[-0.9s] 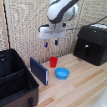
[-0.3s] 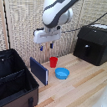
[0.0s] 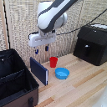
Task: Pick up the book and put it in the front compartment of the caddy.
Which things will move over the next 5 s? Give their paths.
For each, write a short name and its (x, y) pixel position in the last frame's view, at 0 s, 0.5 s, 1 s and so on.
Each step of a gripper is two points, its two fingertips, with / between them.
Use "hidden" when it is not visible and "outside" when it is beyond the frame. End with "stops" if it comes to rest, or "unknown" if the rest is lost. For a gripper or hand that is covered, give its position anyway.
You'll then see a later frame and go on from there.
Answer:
dark blue book: (39, 71) (39, 71) (39, 71) (39, 71) (39, 71) (38, 71) (37, 62) (39, 53) (41, 45) (40, 40) (40, 36)
gripper: (47, 50)/(38, 52) (42, 54)/(33, 57) (41, 60)/(32, 63) (41, 63)/(33, 66) (41, 66)/(33, 69) (38, 66)/(36, 67) (36, 58)/(34, 58) (40, 49)/(37, 49) (43, 39)/(40, 39) (46, 32)/(43, 31) (44, 30)/(42, 30)

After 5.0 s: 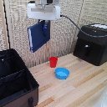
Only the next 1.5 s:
dark blue book: (40, 35) (33, 40) (26, 44) (21, 48)
gripper: (44, 30)/(41, 30) (41, 30)/(39, 30) (34, 35)/(32, 34) (26, 42)/(24, 42)

